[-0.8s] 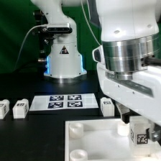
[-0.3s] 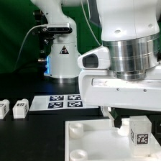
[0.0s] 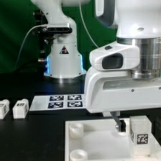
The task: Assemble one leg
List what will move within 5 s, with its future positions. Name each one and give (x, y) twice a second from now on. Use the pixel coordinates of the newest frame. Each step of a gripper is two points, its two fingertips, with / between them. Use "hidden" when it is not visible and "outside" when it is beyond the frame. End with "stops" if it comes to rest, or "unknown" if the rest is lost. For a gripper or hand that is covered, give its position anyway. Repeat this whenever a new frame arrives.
gripper: (125, 131)/(160, 127) (134, 129)/(150, 129) (138, 127)/(149, 133) (142, 127)/(145, 135) (135, 126)/(155, 141) (128, 129)/(160, 138) (131, 131)/outside (136, 130)/(151, 135) (143, 131)/(145, 139) (143, 131)/(141, 139) (142, 128)/(141, 142)

